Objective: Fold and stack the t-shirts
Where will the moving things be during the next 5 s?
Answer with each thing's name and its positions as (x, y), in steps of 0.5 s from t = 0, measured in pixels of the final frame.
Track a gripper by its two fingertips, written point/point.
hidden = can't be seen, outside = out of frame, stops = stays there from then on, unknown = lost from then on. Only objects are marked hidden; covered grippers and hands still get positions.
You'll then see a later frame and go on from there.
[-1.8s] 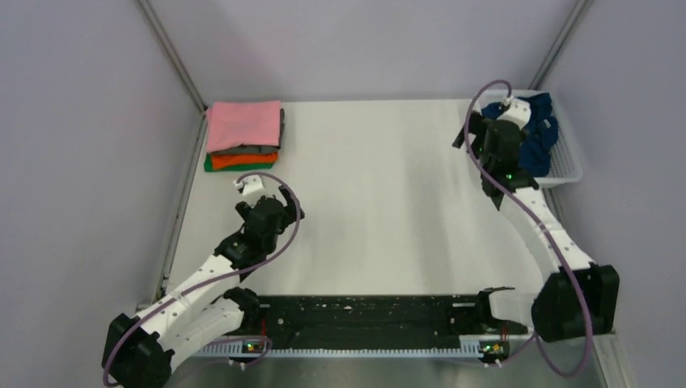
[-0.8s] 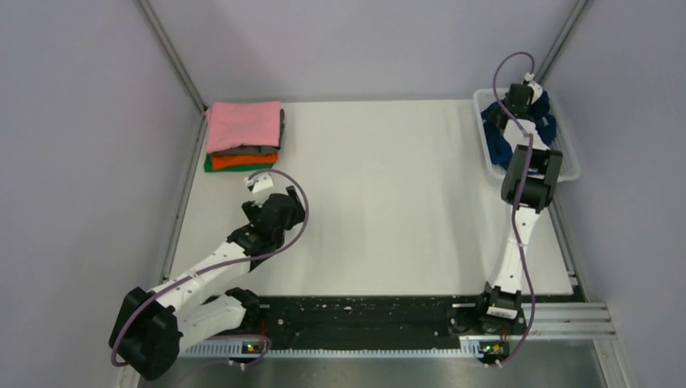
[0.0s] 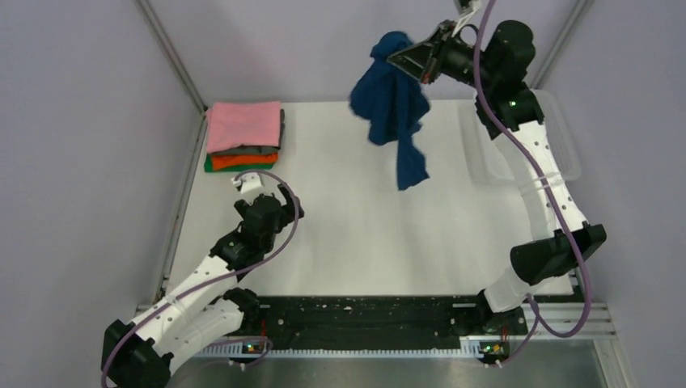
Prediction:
navy blue t-shirt: (392, 101) (369, 180) (355, 228) (355, 228) (356, 227) (360, 224) (360, 224) (360, 224) (351, 189) (341, 152) (355, 129)
robot's left gripper: (268, 210)/(297, 198) (262, 213)/(290, 200) (294, 221)/(322, 213) (271, 251)/(297, 236) (278, 248)/(302, 234) (301, 231)/(309, 226) (307, 230)/(307, 230) (298, 231)/(298, 231) (265, 167)/(265, 167) (213, 56)/(213, 56) (265, 18)/(265, 18)
robot's right gripper: (390, 54)/(390, 54) (399, 185)/(420, 192) (415, 182)/(443, 183) (342, 219)/(369, 204) (346, 216)/(374, 205) (362, 207)/(388, 201) (364, 206)/(374, 204) (380, 200)/(380, 200) (457, 137)/(457, 137) (524, 55)/(525, 55) (468, 23)/(468, 23)

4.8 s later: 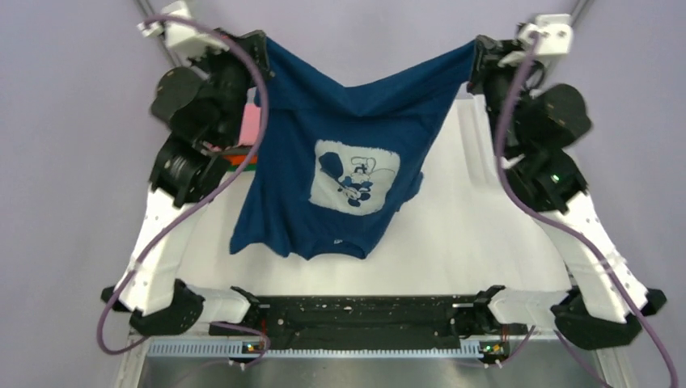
navy blue t-shirt: (345, 153) (375, 78) (380, 127) (384, 188) (386, 197) (387, 197) (386, 195) (378, 205) (375, 202) stops
robot's left gripper: (258, 31)/(258, 31) outside (291, 128)/(291, 128) (317, 243)/(317, 243) (309, 269)/(324, 260) (317, 207)/(347, 200) (332, 209)/(359, 204) (363, 262)/(387, 262) (332, 218)/(358, 214) (305, 211)/(330, 199) (310, 259)/(336, 247)
robot's right gripper: (482, 34)/(483, 34) outside (479, 109)/(480, 109) (466, 223)/(467, 223) (459, 229)/(486, 246) (437, 217)/(464, 230) (418, 218)/(445, 229) (376, 157)/(402, 160) (422, 170)/(451, 176) (425, 230)/(450, 238) (432, 234)/(435, 235)

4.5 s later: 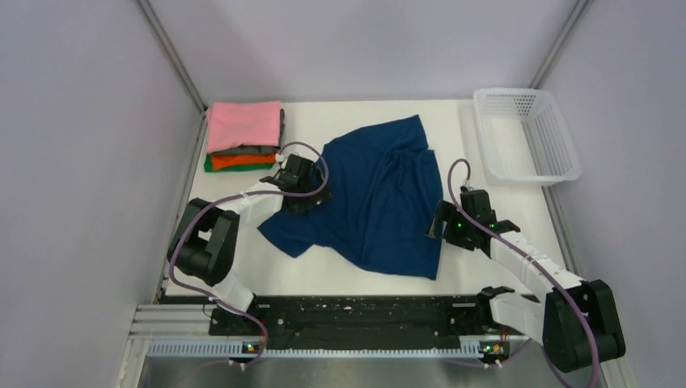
robot's left gripper: (304, 211)/(329, 199) (309, 258)/(336, 247) (316, 220)/(341, 209) (320, 206)/(344, 194) (318, 209)/(342, 197) (318, 210)/(342, 197) (317, 210)/(342, 198) (315, 213)/(340, 200) (315, 213)/(339, 201) (310, 212)/(334, 199) (300, 209)/(325, 195)
robot's right gripper: (426, 232)/(450, 240) (433, 234)/(435, 235) (459, 217)/(460, 217) (419, 219)/(424, 219) (397, 218)/(430, 217) (425, 222)/(451, 232) (372, 273)/(395, 259) (388, 250)/(418, 239) (383, 248)/(400, 245) (450, 234)/(451, 234) (483, 243)/(484, 243)

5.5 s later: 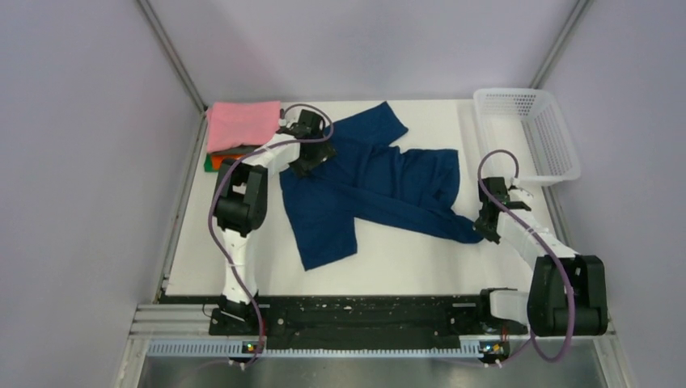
navy blue t-shirt: (368, 183) (367, 181) (367, 181) (367, 181) (368, 179) (375, 169) (351, 170) (353, 210) (374, 225) (363, 239) (364, 234)
robot's left gripper: (307, 175)/(329, 160) (297, 191)/(324, 180) (289, 264)/(313, 256) (300, 264)/(316, 258) (308, 253)/(308, 253) (278, 152)/(278, 152) (200, 82)/(200, 82) (127, 72)/(127, 72) (278, 76)/(278, 76) (304, 148)/(304, 148) (308, 124)/(308, 124)
robot's right gripper: (487, 235)/(487, 235) (469, 229)/(469, 229) (468, 229)/(468, 229) (467, 230)/(467, 230) (467, 226)/(467, 226) (477, 170)/(478, 170) (555, 117)/(556, 117) (625, 130)/(626, 130) (519, 148)/(519, 149) (472, 175)/(472, 176) (476, 164)/(477, 164)

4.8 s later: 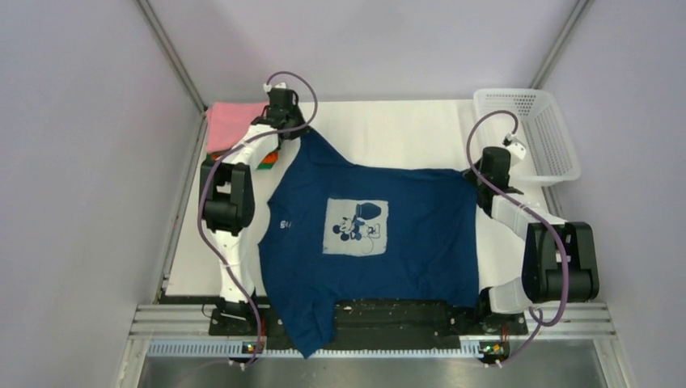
navy blue t-shirt: (363, 236) (364, 231) (364, 230) (364, 230) (364, 230) (364, 230) (367, 223) (368, 223) (367, 219) (366, 211) (364, 198)
robot's left gripper: (307, 129)/(307, 129) (298, 127)/(321, 116) (303, 154)/(326, 143) (314, 158)/(331, 148) (322, 153)/(332, 147) (334, 145)/(334, 145) (360, 126)/(378, 113) (324, 121)/(351, 112) (317, 163)/(342, 155) (300, 156)/(322, 143) (298, 140)/(319, 125)
robot's right gripper: (473, 168)/(473, 169) (469, 153)/(481, 162) (432, 154)/(456, 165) (422, 183)/(445, 194) (422, 185)/(446, 196) (423, 187)/(447, 198) (425, 187)/(449, 198) (430, 183)/(455, 194) (431, 166)/(458, 176) (421, 150)/(446, 158) (418, 134)/(442, 143)

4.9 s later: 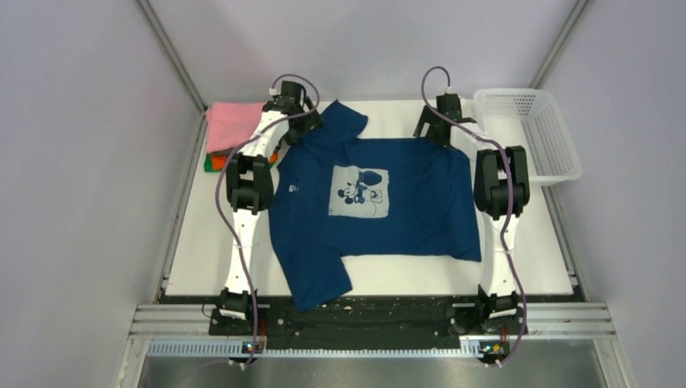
navy blue t-shirt: (364, 199) (363, 196) (363, 196) (363, 196) (363, 196) (364, 196) (365, 195) (366, 193) (366, 192) (367, 186) (368, 179)
robot's left gripper: (299, 142)/(319, 129) (303, 137)/(324, 124) (313, 178)/(343, 170) (294, 283)/(318, 278) (293, 303)/(301, 301) (309, 285)/(309, 285) (314, 268)/(314, 268) (310, 260)/(310, 260) (309, 255)/(309, 255) (312, 212)/(312, 212) (299, 172)/(299, 172)
robot's right gripper: (417, 137)/(441, 145) (419, 139)/(445, 146) (444, 168)/(474, 179) (454, 177)/(484, 190) (453, 179)/(483, 192) (454, 204)/(481, 220) (462, 233)/(481, 252) (462, 241)/(474, 253) (469, 248)/(470, 248) (466, 232)/(467, 232) (468, 207)/(469, 208)

